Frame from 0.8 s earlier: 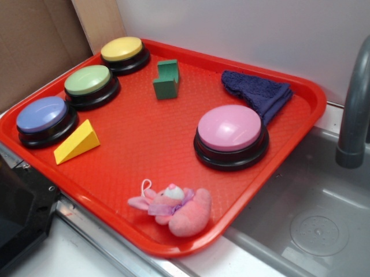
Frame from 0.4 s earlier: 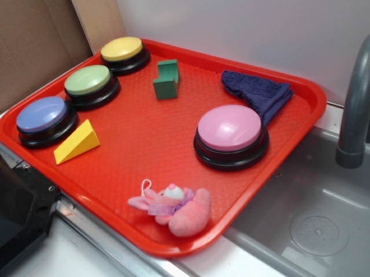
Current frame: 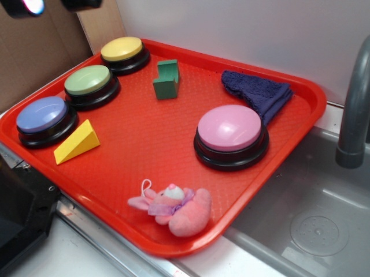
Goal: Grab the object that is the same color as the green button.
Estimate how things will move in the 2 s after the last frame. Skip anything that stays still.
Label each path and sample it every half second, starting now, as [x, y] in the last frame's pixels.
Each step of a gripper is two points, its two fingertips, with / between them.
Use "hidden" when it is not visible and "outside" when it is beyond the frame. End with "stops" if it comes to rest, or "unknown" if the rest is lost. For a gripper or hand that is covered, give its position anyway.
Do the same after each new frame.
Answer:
robot's right gripper: [40, 13]/[84, 7] [111, 46]/[158, 33] [147, 81]/[190, 73] [151, 92]/[192, 86] [155, 95]/[186, 91]

